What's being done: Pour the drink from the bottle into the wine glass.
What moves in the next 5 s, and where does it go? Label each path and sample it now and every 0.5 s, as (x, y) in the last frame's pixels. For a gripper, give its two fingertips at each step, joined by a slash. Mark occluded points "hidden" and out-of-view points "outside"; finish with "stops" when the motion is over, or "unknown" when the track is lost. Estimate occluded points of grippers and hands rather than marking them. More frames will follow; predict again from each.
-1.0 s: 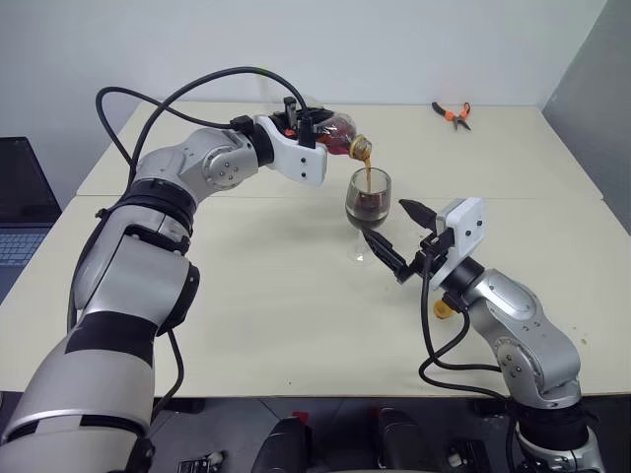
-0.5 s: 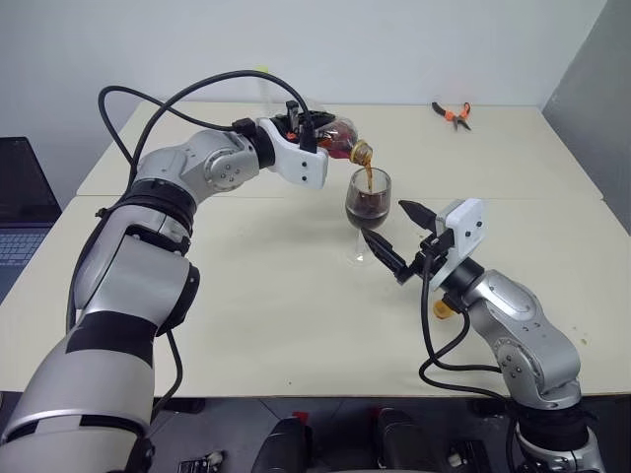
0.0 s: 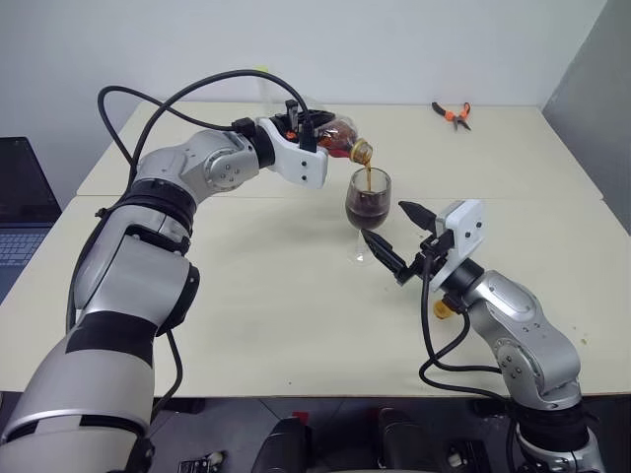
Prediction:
clear plastic drink bottle: (318, 128) (318, 128) (318, 128) (319, 129) (320, 130) (320, 130) (291, 151) (258, 173) (243, 188) (228, 202) (229, 203)
left gripper: (322, 139)/(335, 115) (322, 139)/(335, 115) (322, 139)/(335, 115) (323, 140)/(336, 116) (323, 140)/(337, 117) (322, 140)/(337, 116) (284, 155)/(308, 144) (241, 174)/(272, 172) (229, 191)/(262, 189) (218, 207)/(252, 206) (198, 222)/(244, 222)
right gripper: (361, 229)/(398, 202) (361, 230)/(398, 203) (361, 230)/(398, 203) (361, 230)/(398, 203) (361, 230)/(398, 203) (361, 230)/(398, 203) (353, 248)/(386, 214) (342, 256)/(375, 219) (339, 257)/(371, 219) (335, 257)/(367, 220) (402, 254)/(439, 233)

